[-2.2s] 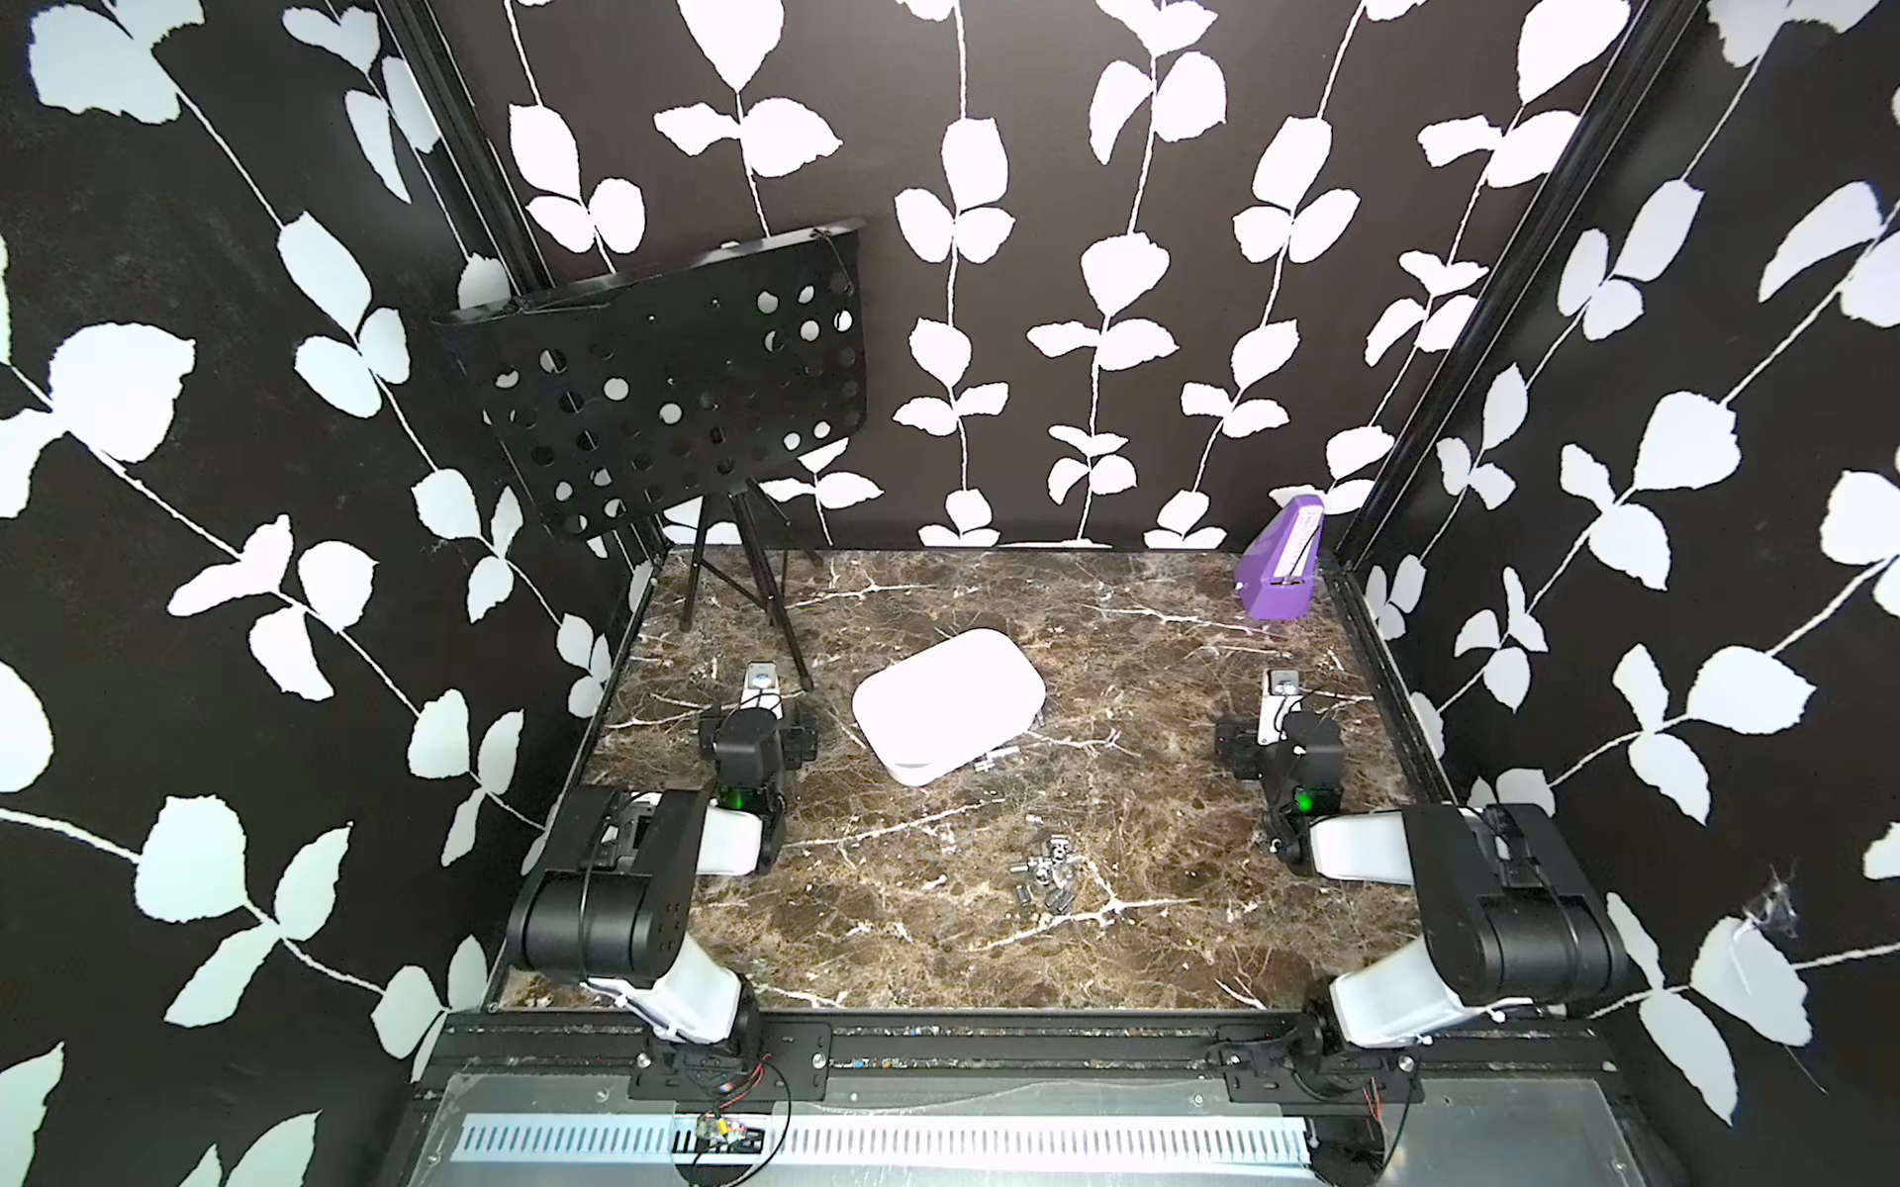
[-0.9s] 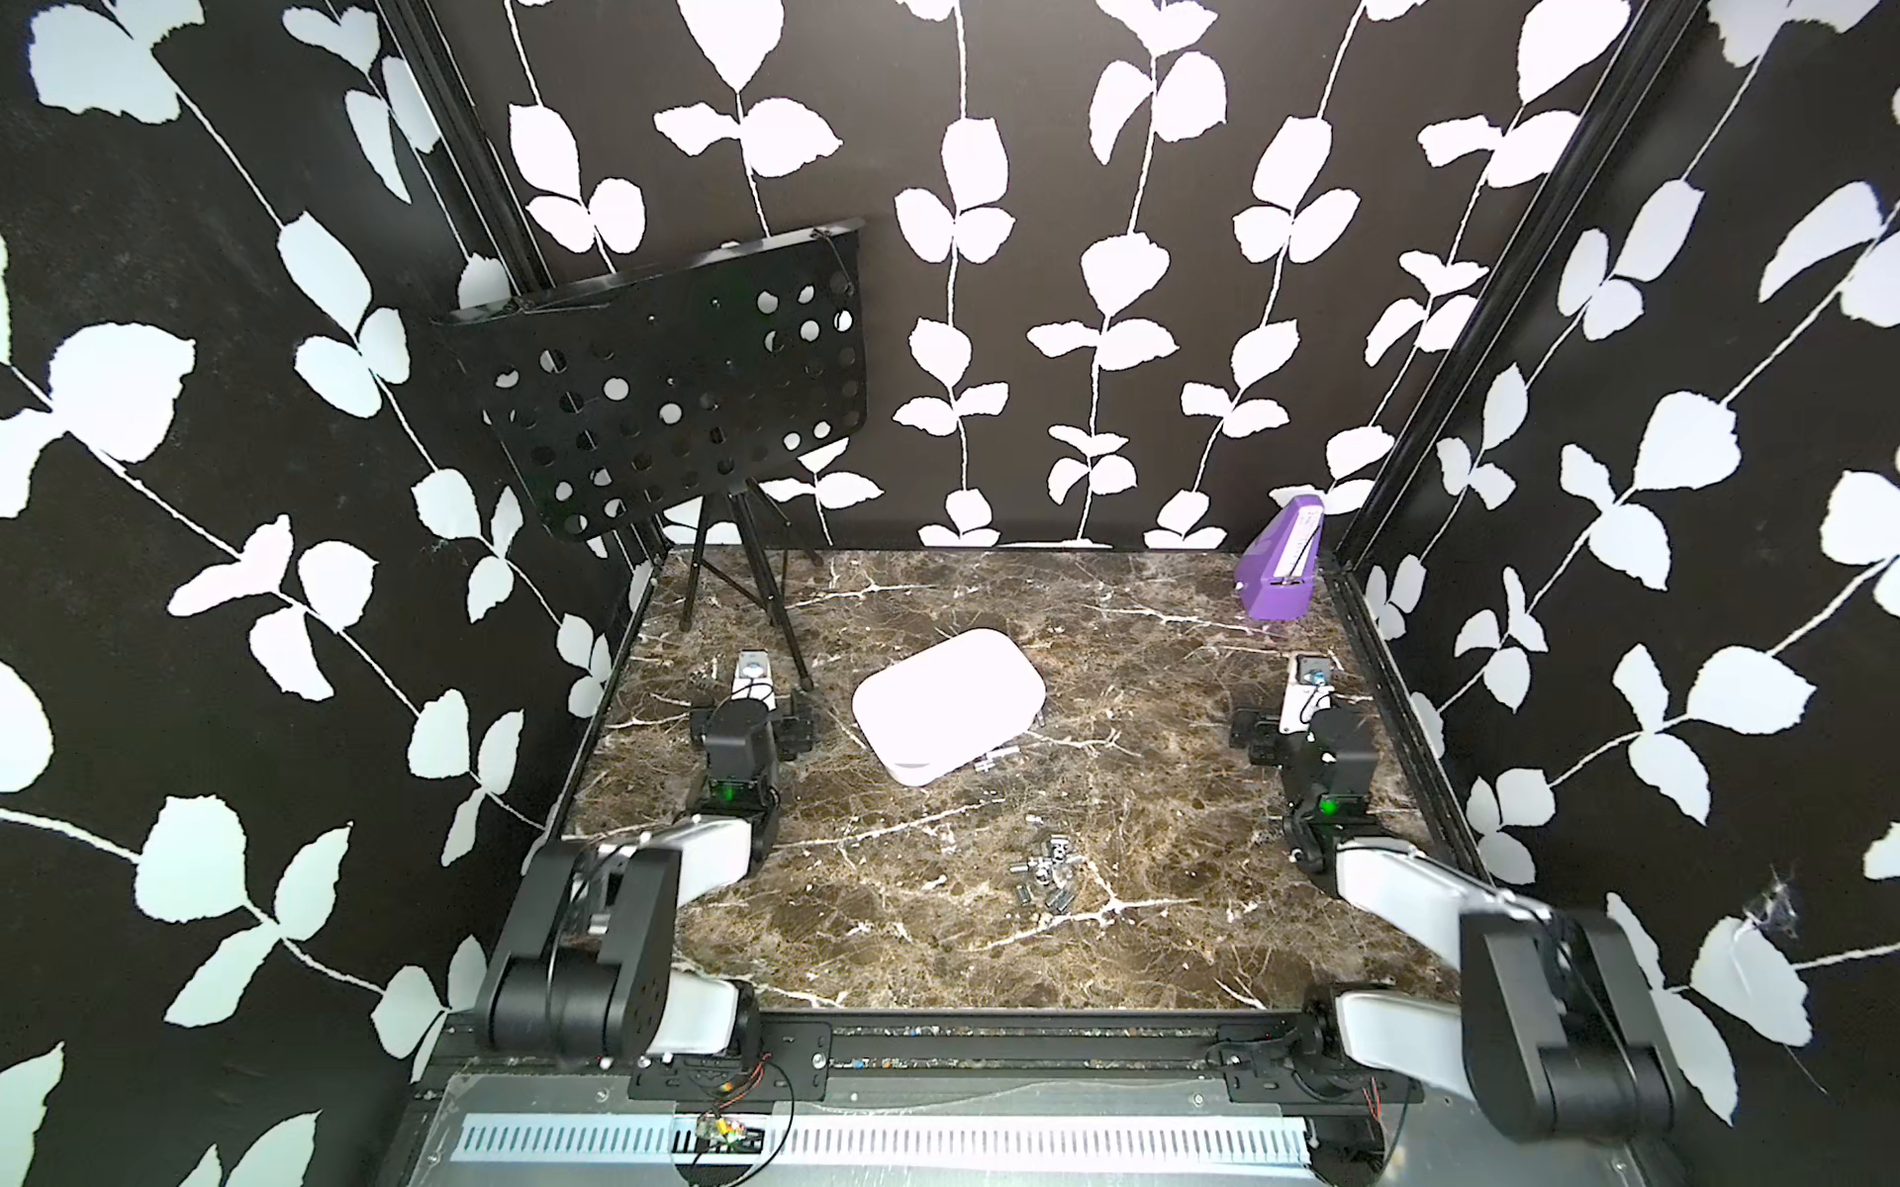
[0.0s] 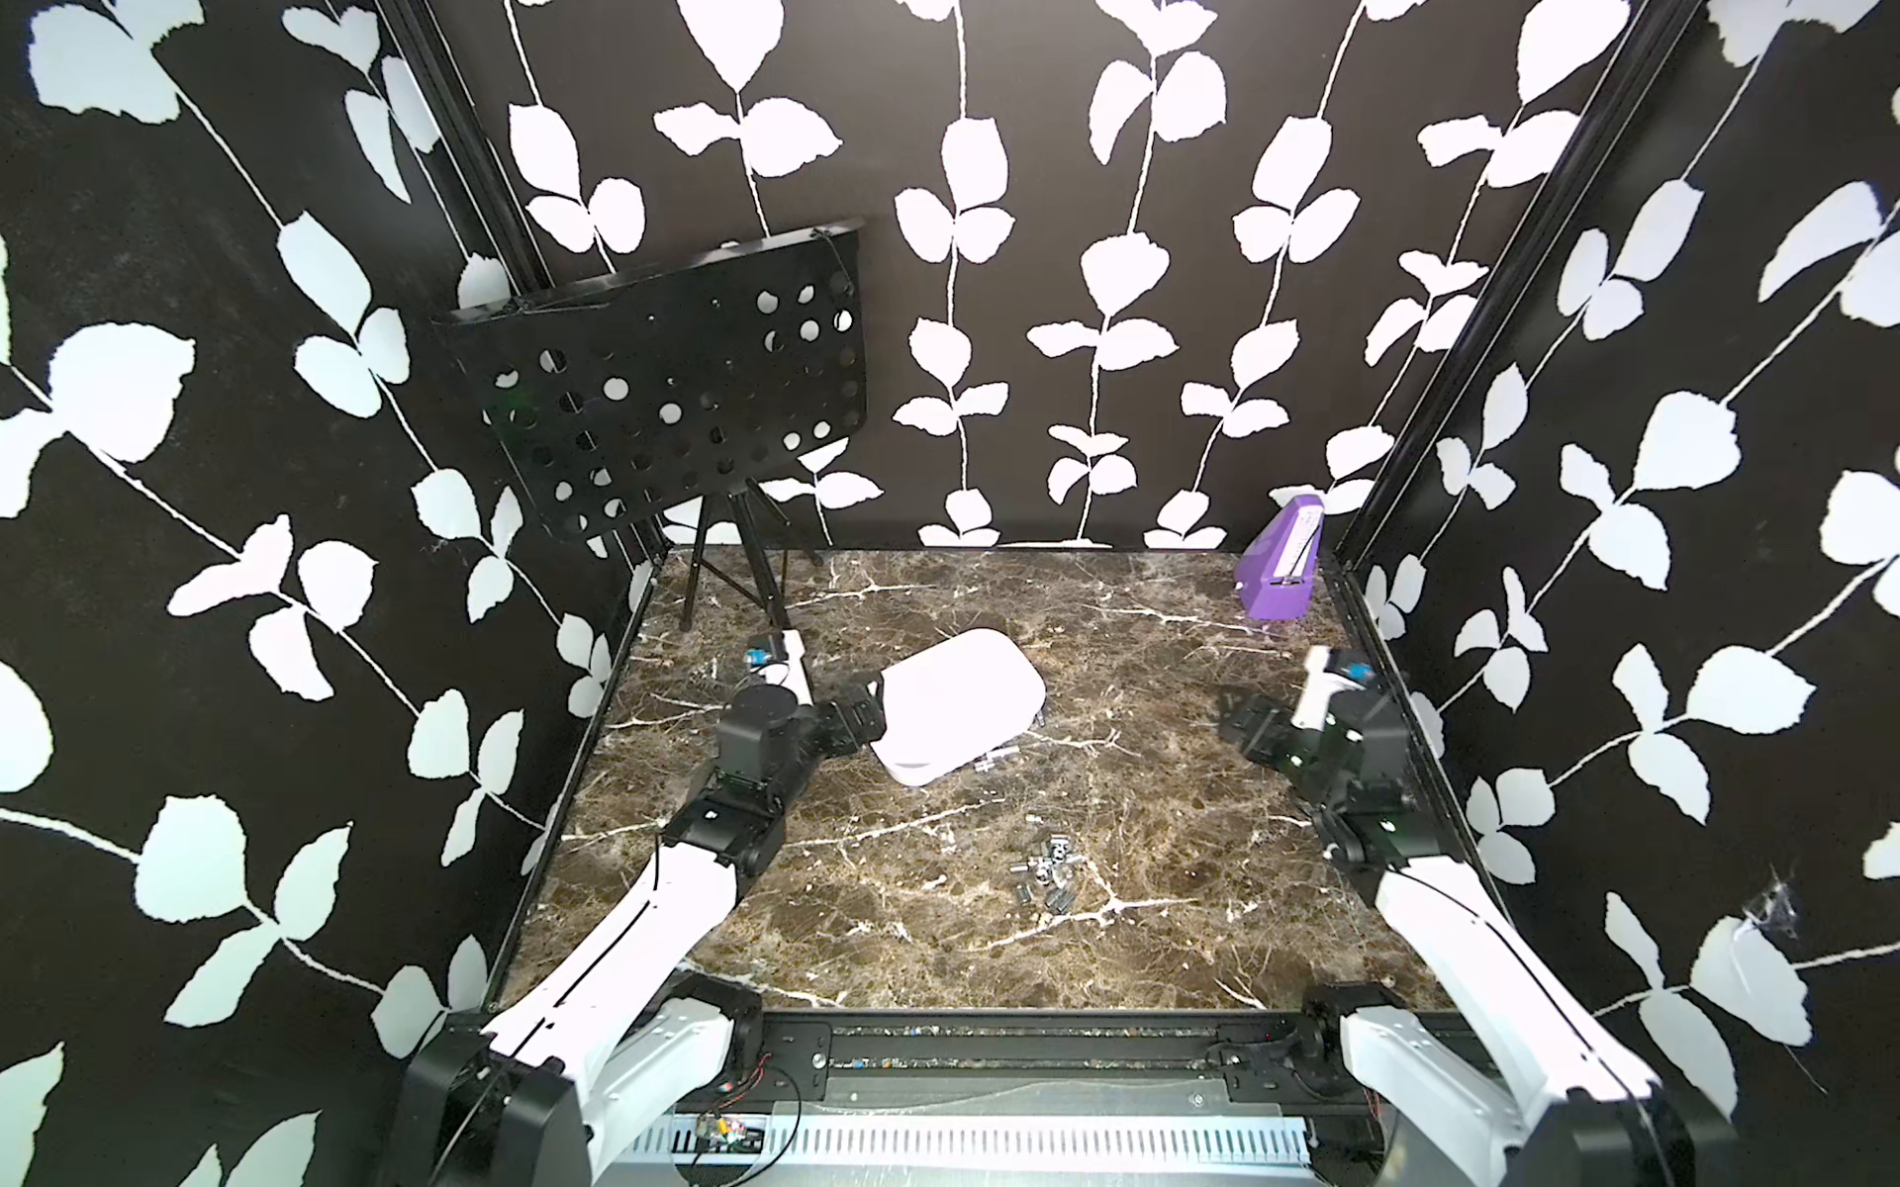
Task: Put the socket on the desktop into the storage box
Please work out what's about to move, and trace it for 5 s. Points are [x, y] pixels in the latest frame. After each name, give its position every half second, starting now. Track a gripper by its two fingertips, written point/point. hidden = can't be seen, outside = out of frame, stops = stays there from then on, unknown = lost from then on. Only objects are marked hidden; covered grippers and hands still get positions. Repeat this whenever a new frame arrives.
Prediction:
robot's left gripper: [810, 693]/[873, 677] [817, 753]/[882, 738] stops
robot's right gripper: [1220, 689]/[1273, 713] [1080, 723]/[1112, 722] [1046, 741]/[1068, 739] [1041, 730]/[1065, 728] [1030, 720]/[1054, 717] [1030, 717]/[1048, 714] [1032, 719]/[1041, 717] [1038, 720]/[1043, 719] [1070, 743]/[1074, 742] [1061, 727]/[1065, 726] [959, 678]/[962, 677]

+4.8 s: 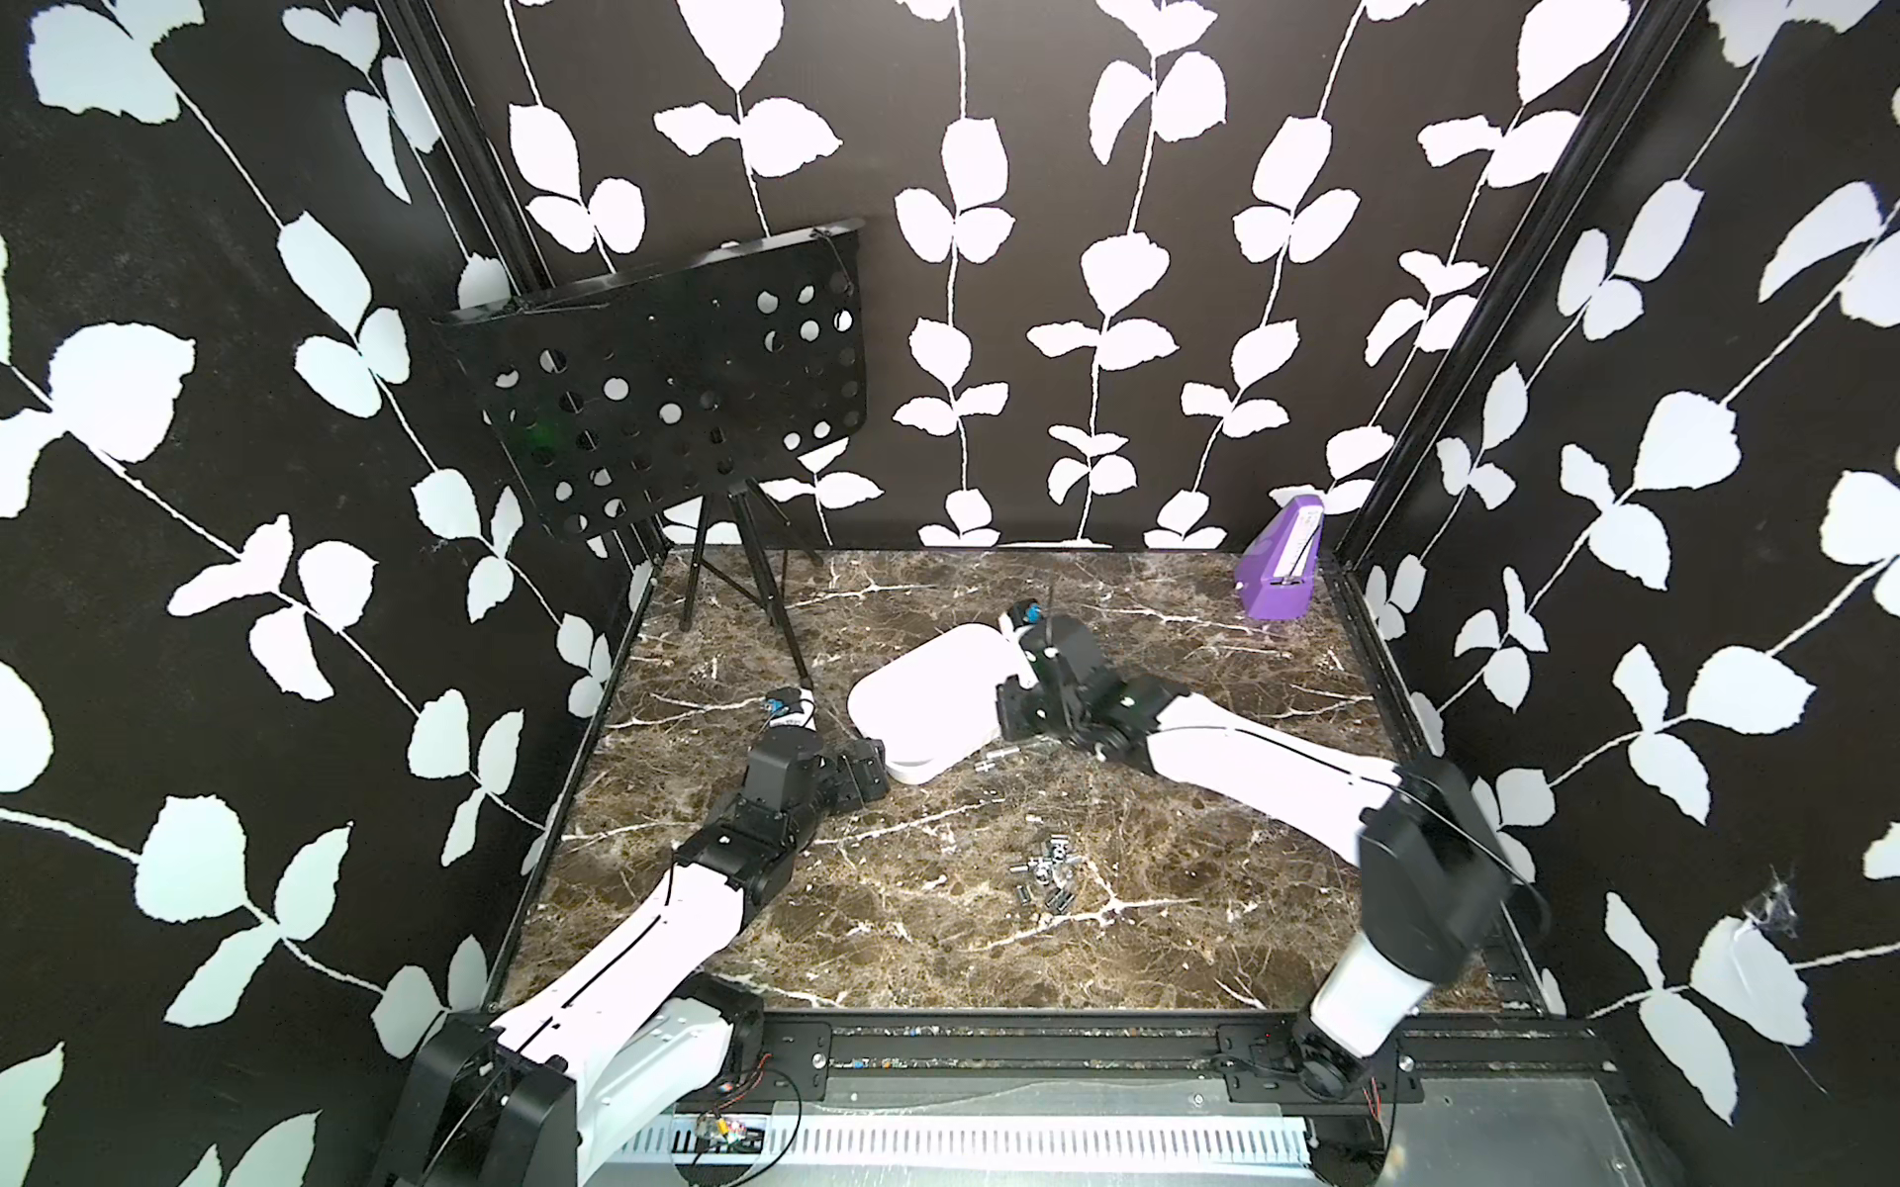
robot's right gripper: [997, 697]/[1000, 696] [943, 681]/[946, 680] [950, 690]/[957, 688] [941, 691]/[959, 687] [974, 699]/[997, 693] [982, 787]/[1015, 778] [972, 795]/[1006, 787] [967, 783]/[998, 778] [968, 770]/[996, 767] [971, 764]/[988, 763] [980, 779]/[996, 776]

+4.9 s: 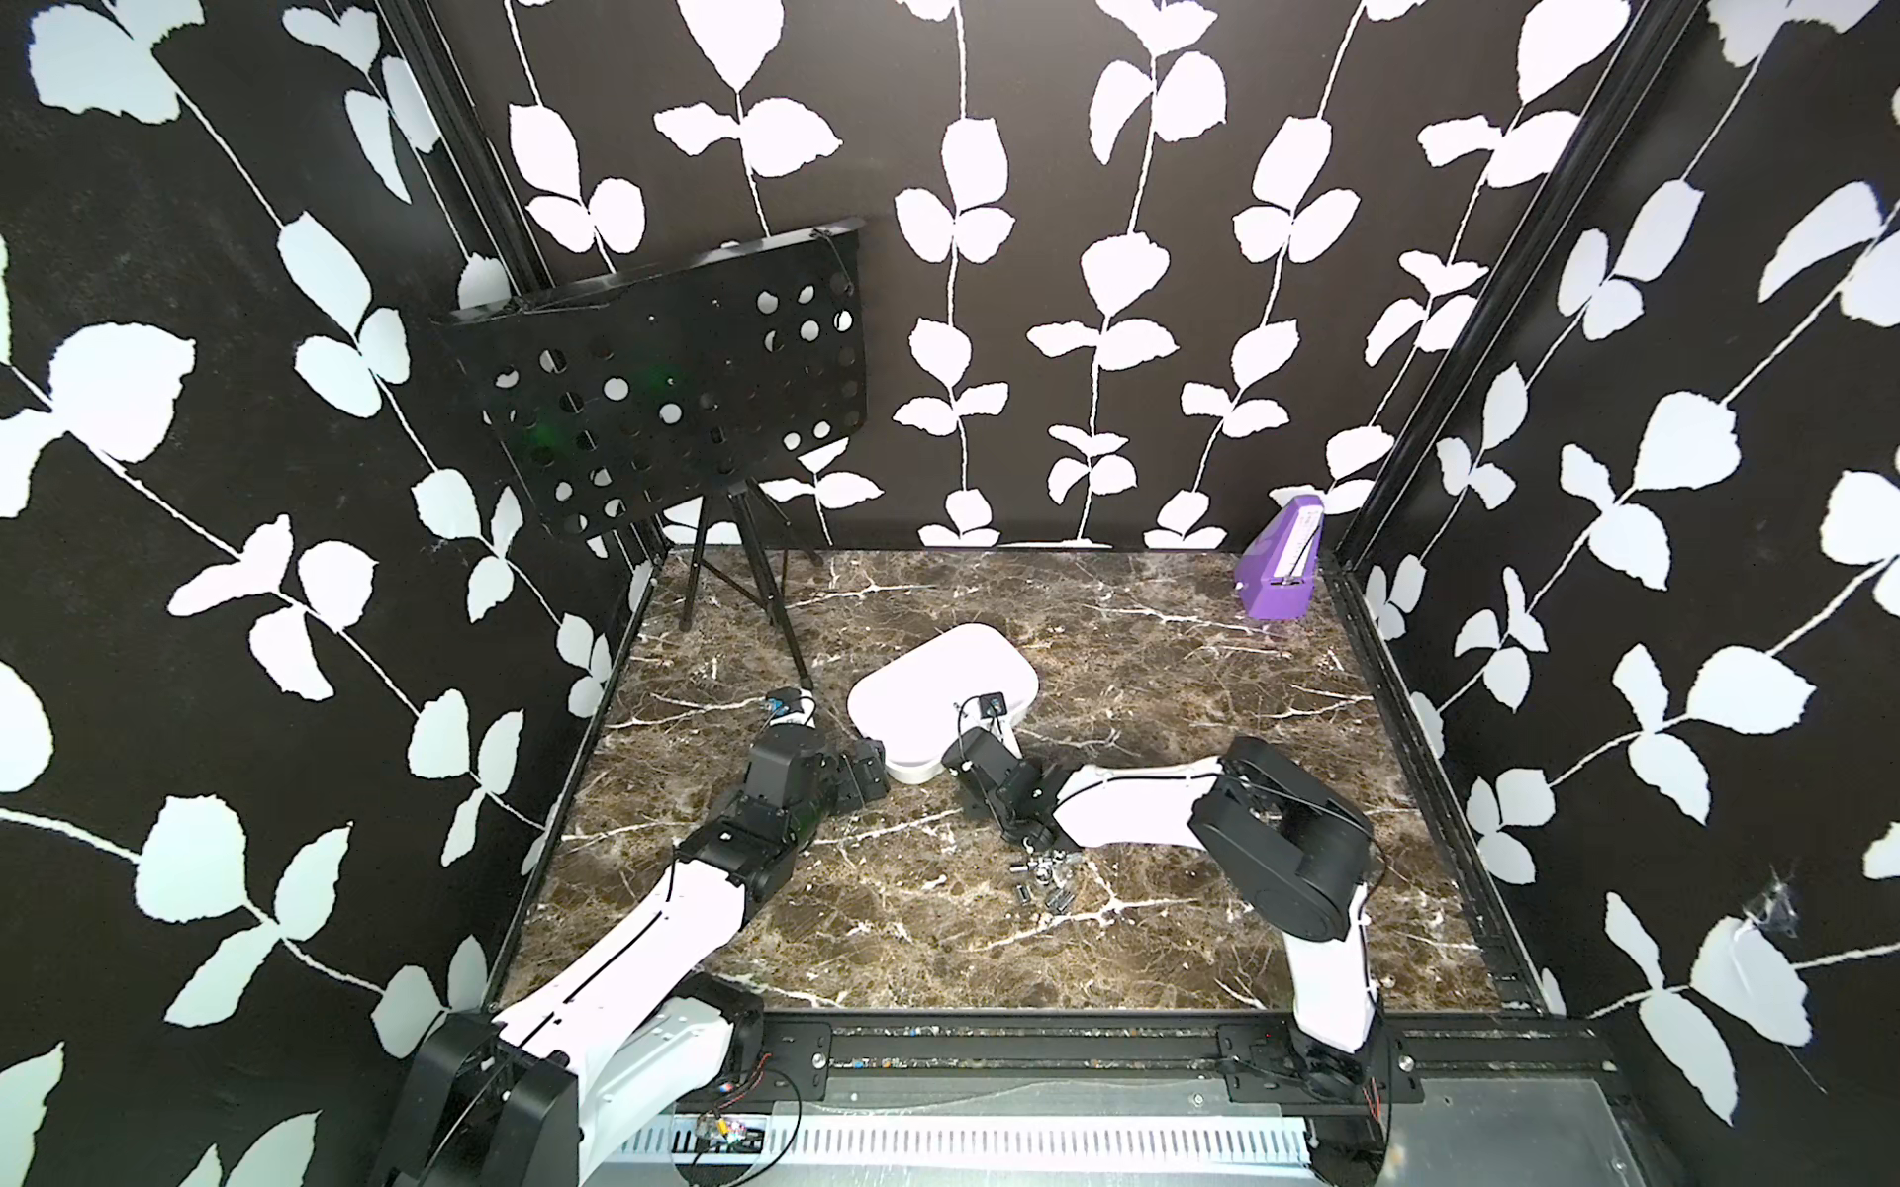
robot's right gripper: [976, 771]/[992, 769] [1007, 782]/[1024, 777] [946, 715]/[963, 710] [937, 699]/[953, 696] [936, 701]/[964, 695] [962, 692]/[995, 680] [1033, 762]/[1071, 742] [1010, 777]/[1043, 755] [1010, 777]/[1039, 759] [998, 763]/[1018, 751] [994, 759]/[1010, 749]

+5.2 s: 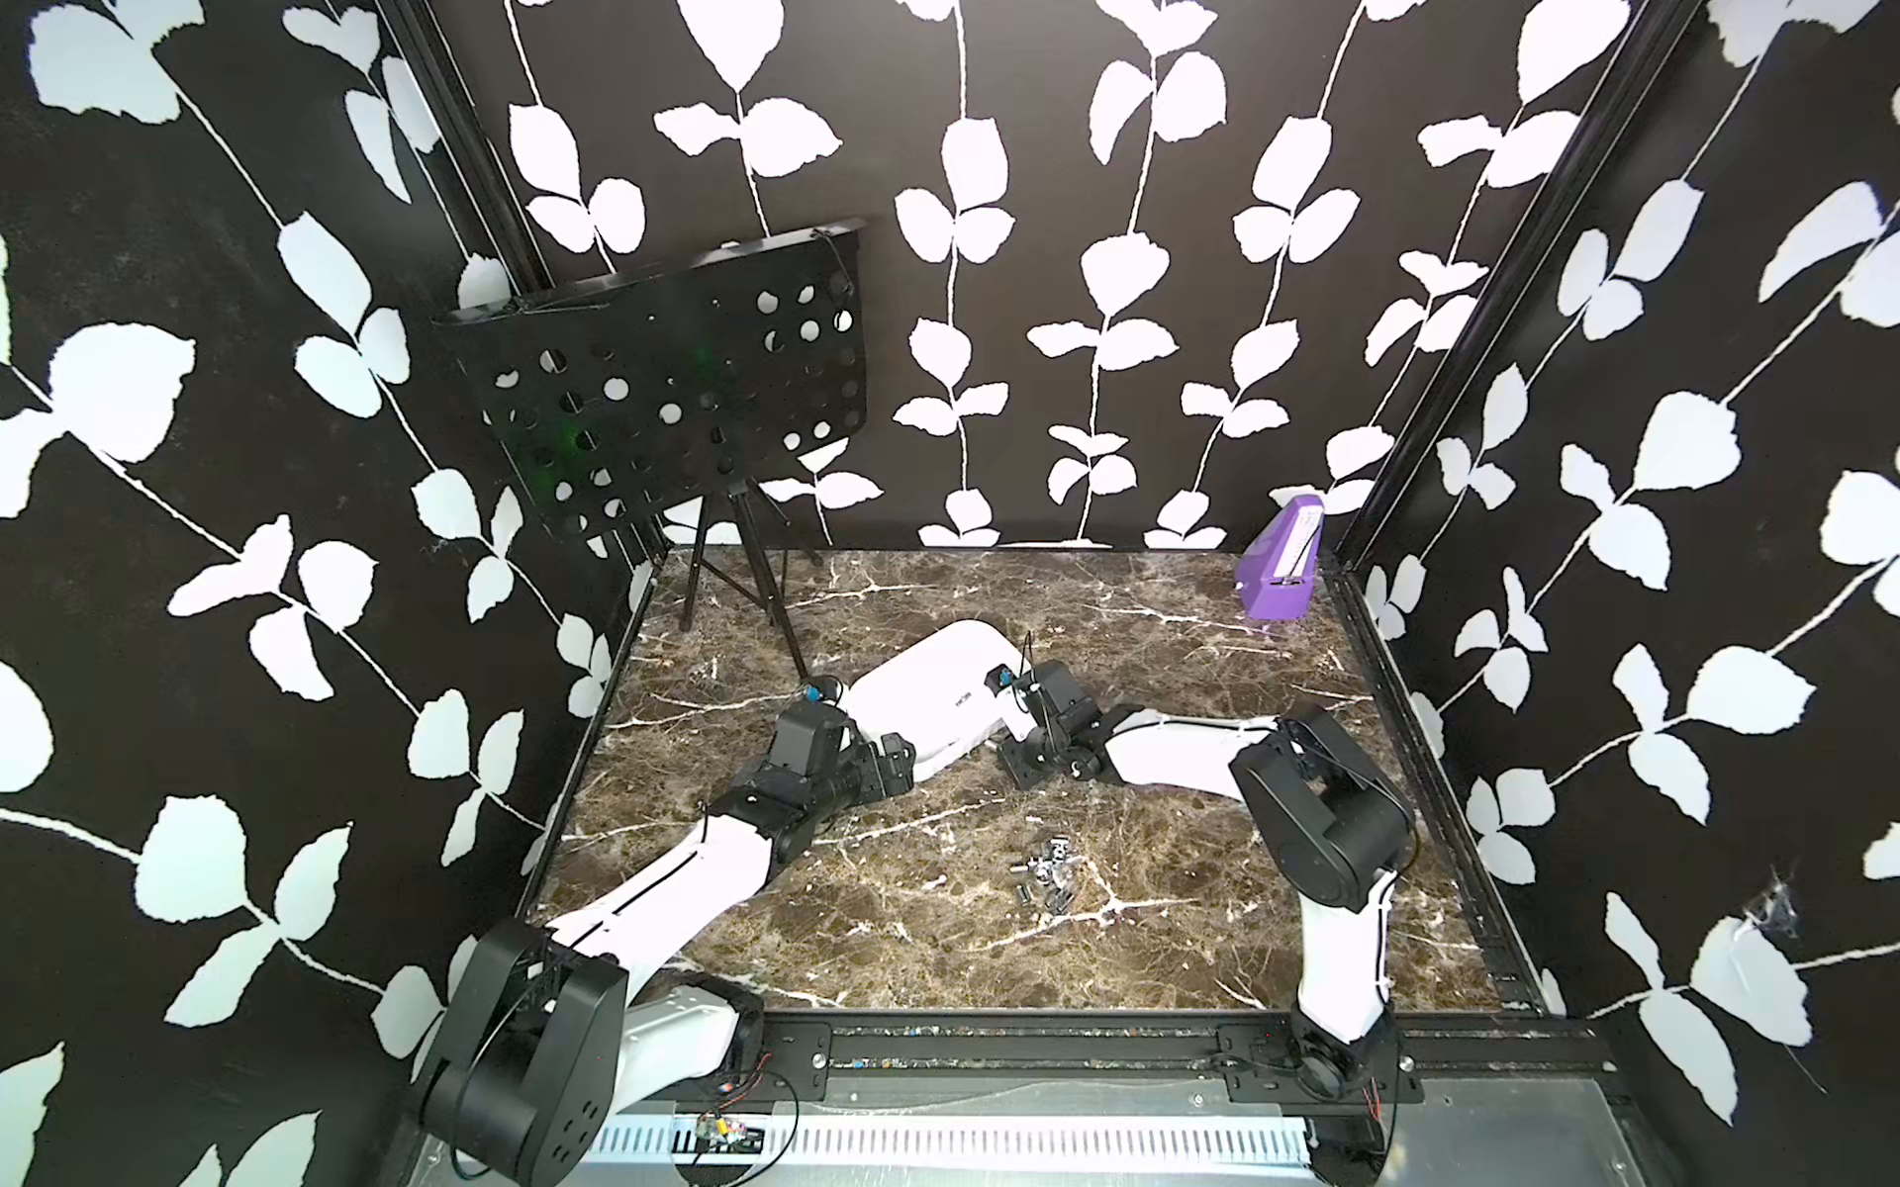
robot's right gripper: [995, 759]/[1006, 752] [995, 764]/[1000, 761] [1005, 772]/[1014, 767] [999, 771]/[1015, 764] [994, 768]/[1011, 760] [1002, 768]/[1006, 766] [1009, 713]/[1013, 711] [948, 693]/[952, 692] [945, 695]/[965, 688] [1030, 759]/[1059, 740] [1041, 819]/[1065, 800]

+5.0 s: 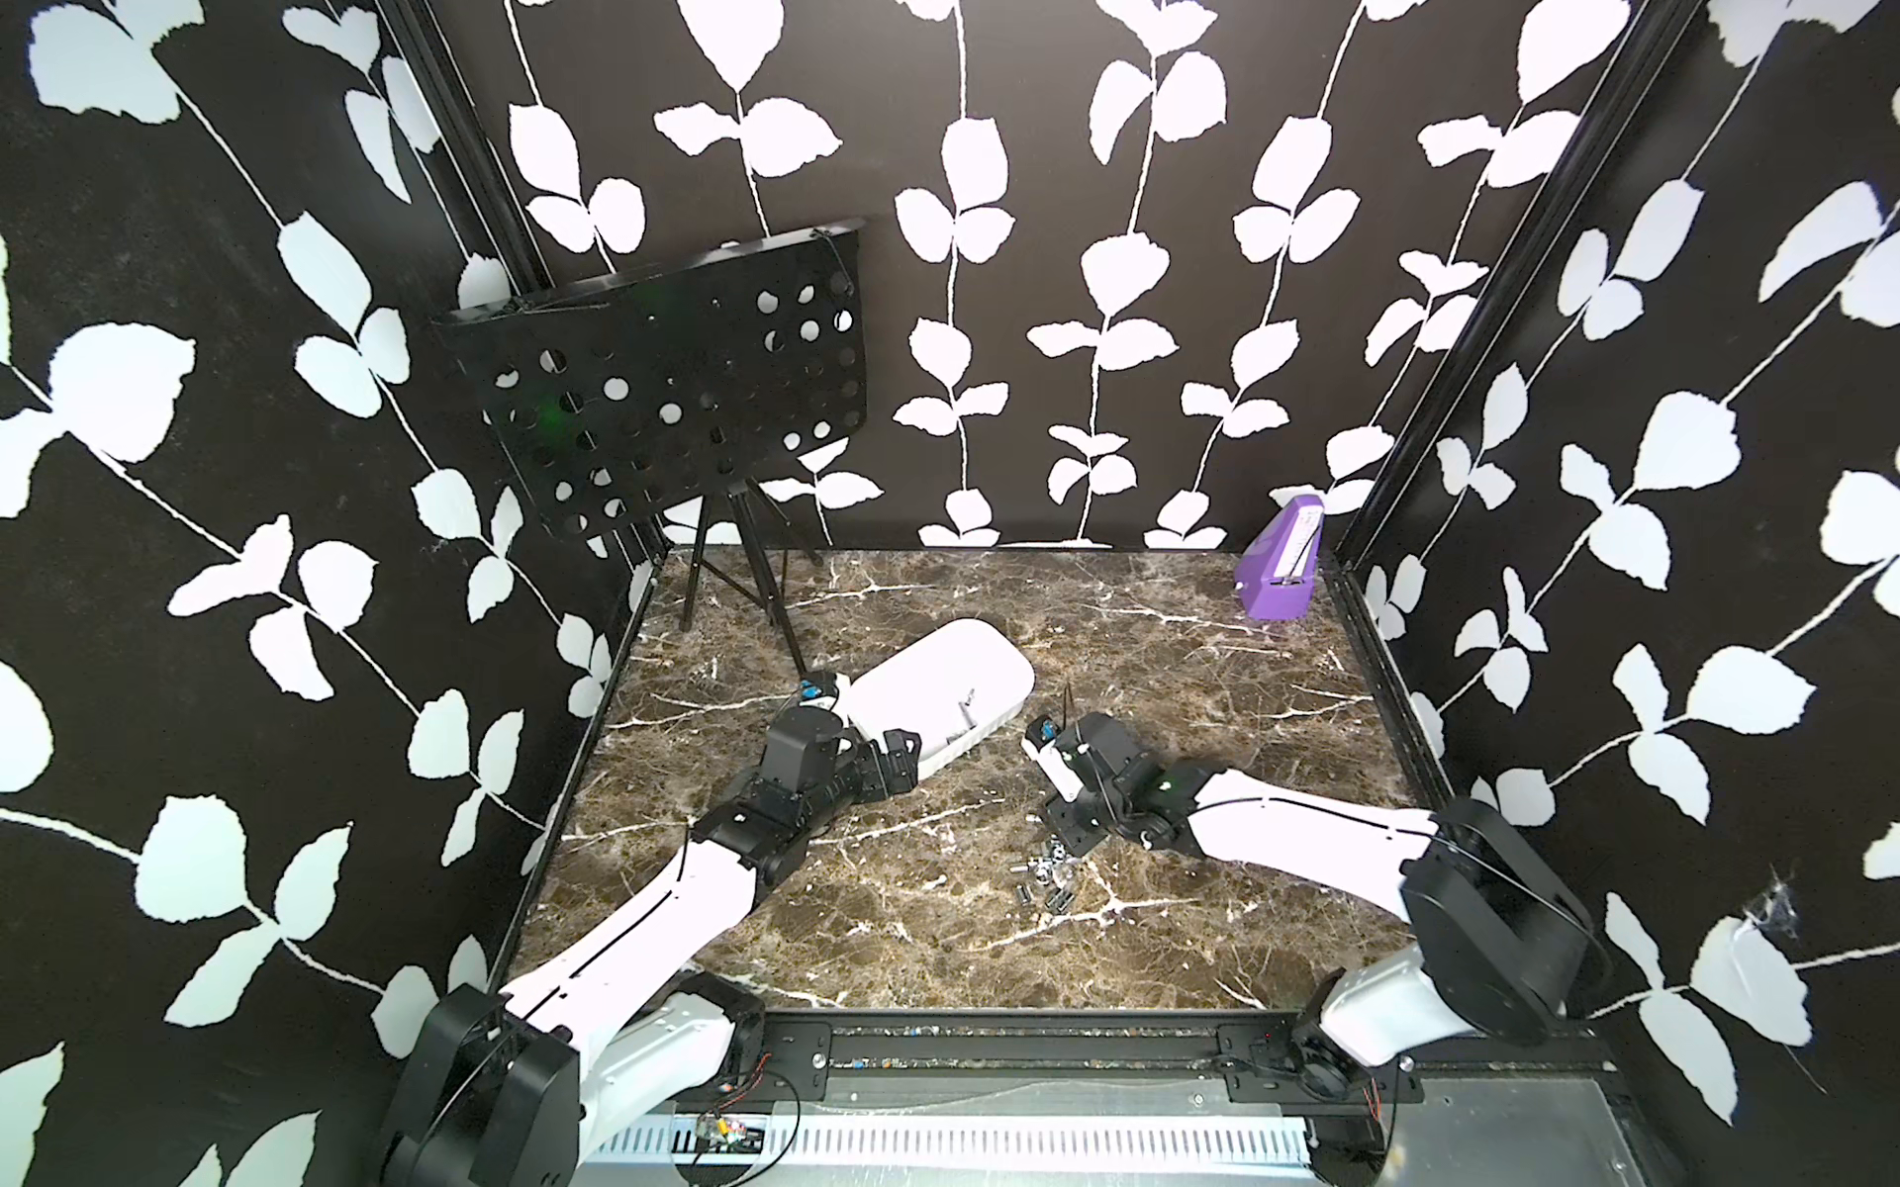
small metal socket: [965, 706] [968, 706] [971, 706] [988, 704] [999, 701] [1001, 700] hidden hidden hidden hidden [1003, 694]
small metal socket: [971, 694] [974, 694] [977, 694] [982, 694] [999, 694] [1003, 694] hidden hidden hidden hidden [1009, 688]
small metal socket: [959, 736] [965, 730] [968, 730] [1010, 695] [1018, 688] [1018, 688] hidden hidden hidden hidden [1012, 697]
small metal socket: [1036, 822] hidden hidden hidden hidden hidden hidden hidden hidden [952, 698] [980, 700]
robot's left gripper: [856, 752]/[918, 741] [883, 756]/[946, 753] [872, 754]/[938, 751] [872, 753]/[937, 750] [872, 753]/[937, 750] [878, 754]/[942, 751] [880, 752]/[944, 751] [850, 744]/[918, 739] [854, 750]/[922, 745] [882, 745]/[946, 747] [908, 758]/[970, 766]
robot's right gripper: [1041, 819]/[1065, 800] [1030, 827]/[1052, 810] [1027, 831]/[1048, 815] [1026, 830]/[1045, 815] [1031, 821]/[1039, 815] [1039, 803]/[1044, 800] [1036, 751]/[1040, 749] [951, 679]/[954, 678] [942, 683]/[954, 681] [974, 680]/[999, 676] [1048, 732]/[1075, 727]

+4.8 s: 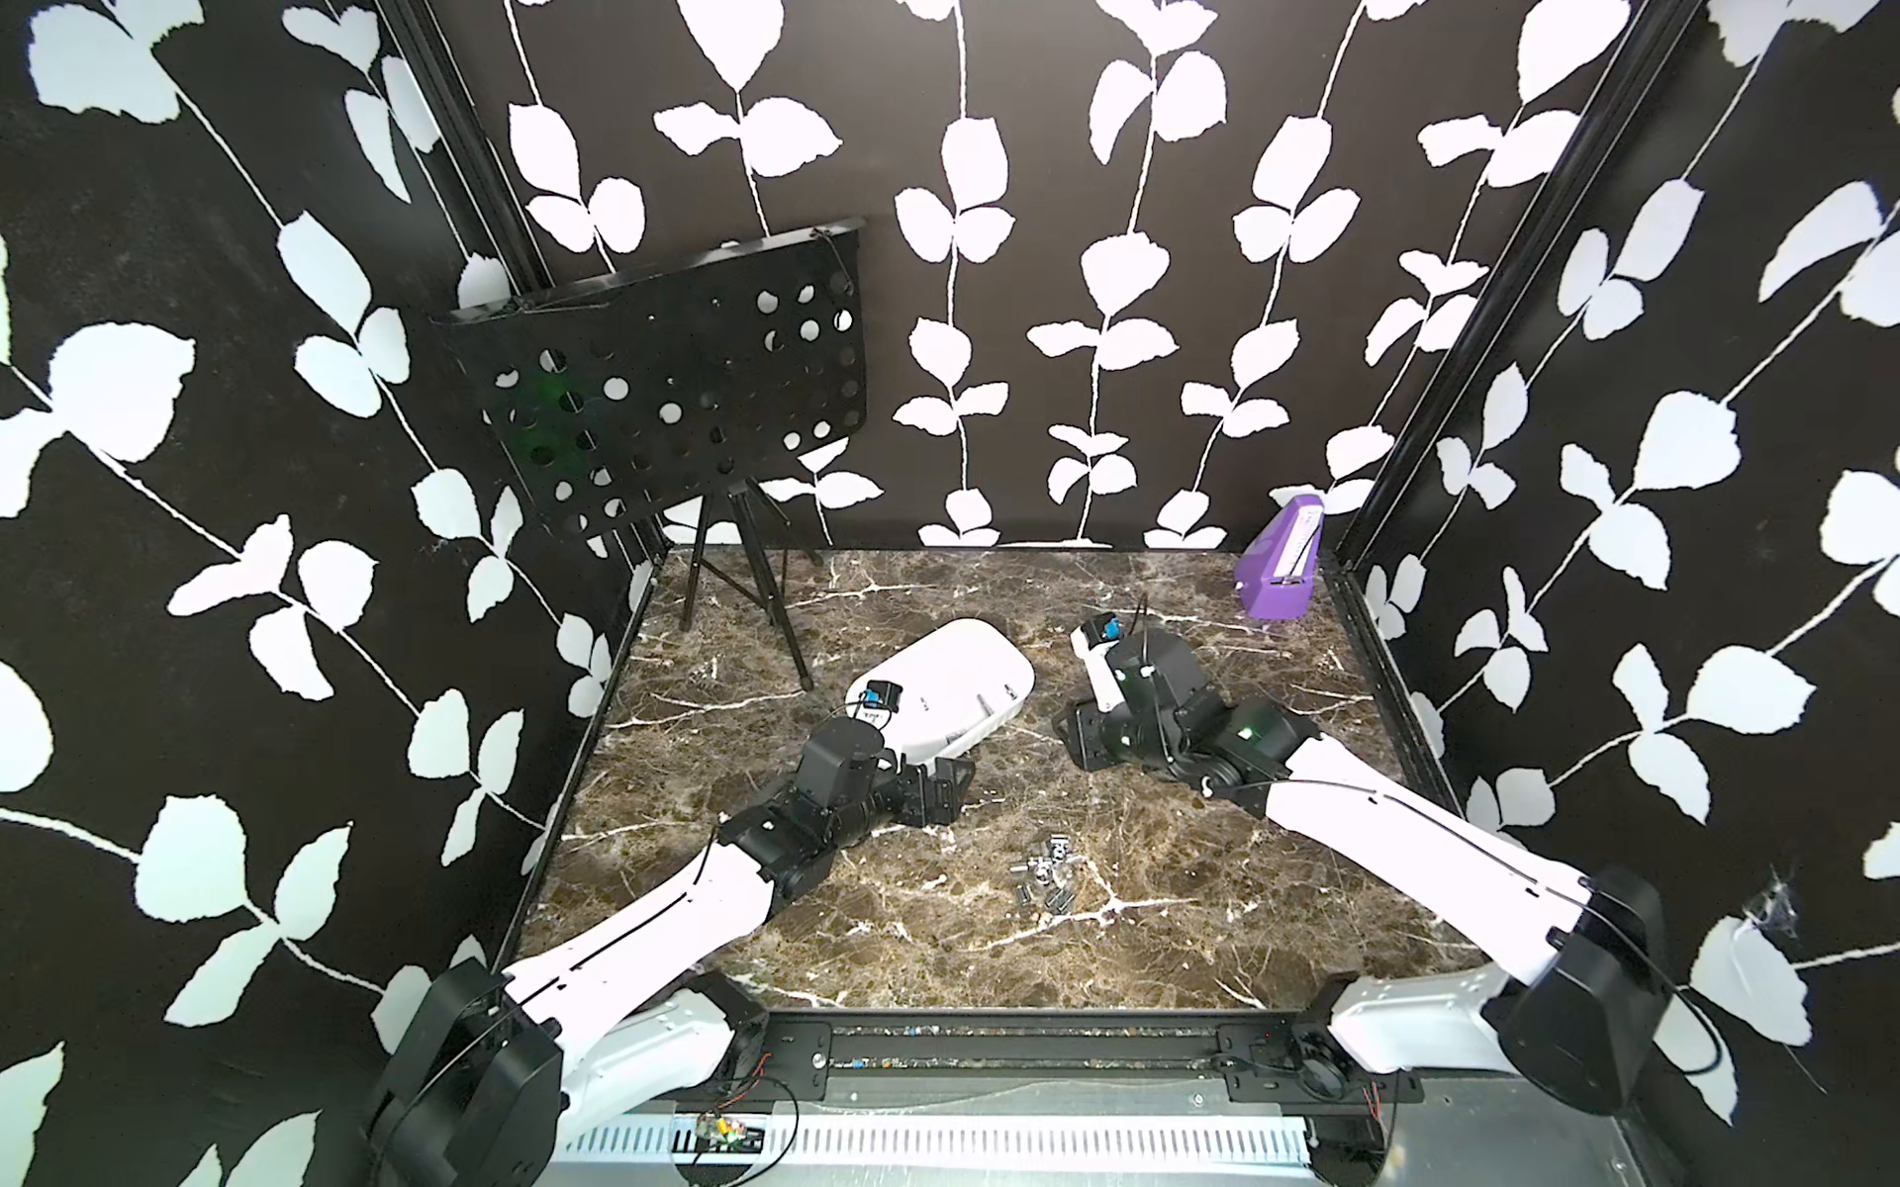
robot's left gripper: [907, 758]/[969, 766] [985, 782]/[1047, 807] [979, 780]/[1041, 809] [961, 819]/[1020, 846] stops
robot's right gripper: [1050, 724]/[1077, 718] [1111, 853]/[1139, 842] [1103, 853]/[1132, 841] [1092, 885]/[1112, 874] [1080, 883]/[1102, 870] [1070, 878]/[1094, 864] [1065, 876]/[1091, 861] [1062, 870]/[1085, 857] stops

